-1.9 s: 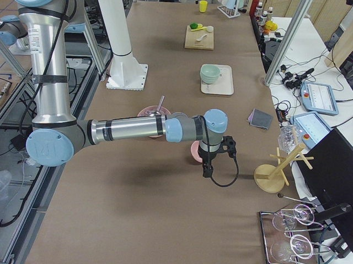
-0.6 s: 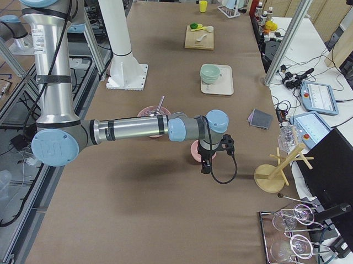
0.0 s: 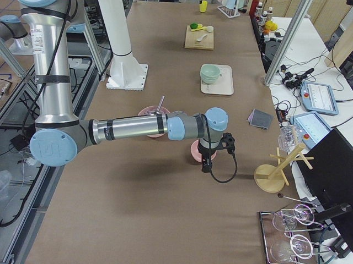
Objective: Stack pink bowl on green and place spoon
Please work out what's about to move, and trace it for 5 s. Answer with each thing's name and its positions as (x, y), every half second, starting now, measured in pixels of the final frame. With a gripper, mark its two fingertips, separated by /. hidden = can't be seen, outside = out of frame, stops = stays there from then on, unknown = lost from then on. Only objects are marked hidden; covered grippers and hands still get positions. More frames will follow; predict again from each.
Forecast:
small pink bowl: (203, 151) (203, 151) (203, 151) (203, 151) (203, 151) (206, 145) (218, 121) (228, 87) (226, 77) (223, 67) (218, 64)
robot's left gripper: (201, 0)/(200, 4) (201, 0)/(200, 4) (201, 7)/(201, 10) (202, 17)/(204, 21) (201, 24)/(204, 28) (202, 28)/(206, 31) (203, 31)/(207, 35) (202, 35)/(205, 38) stops
robot's right gripper: (201, 153)/(204, 170) (202, 150)/(206, 167) (207, 148)/(210, 165) (211, 150)/(212, 165) (207, 156)/(207, 170) (206, 156)/(206, 161) (219, 128)/(219, 128) (224, 93)/(224, 93) (222, 78)/(221, 79) (219, 71)/(219, 72) (216, 68)/(216, 69)

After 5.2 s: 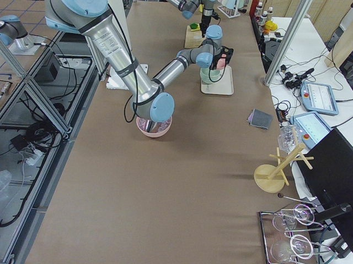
small pink bowl: (216, 63) (213, 66) (211, 68) stops
white spoon: (200, 37) (208, 40) (216, 43) hidden hidden hidden (215, 70) stops
robot's left gripper: (202, 37)/(202, 38) (209, 40)/(209, 40) (215, 45)/(216, 45) (217, 61)/(217, 61) (214, 55)/(220, 55) (207, 29)/(212, 30) (202, 12)/(202, 14) (198, 3)/(196, 7) (198, 2)/(196, 6) outside/(200, 4) outside/(199, 4)
robot's right gripper: (214, 68)/(214, 69) (208, 70)/(207, 72) (212, 65)/(208, 74) (217, 70)/(213, 84) (220, 74)/(216, 88) (222, 95)/(219, 110) (217, 124)/(217, 141) (209, 151)/(212, 169) (201, 160)/(204, 180) (200, 162)/(203, 181) (203, 159)/(206, 178)

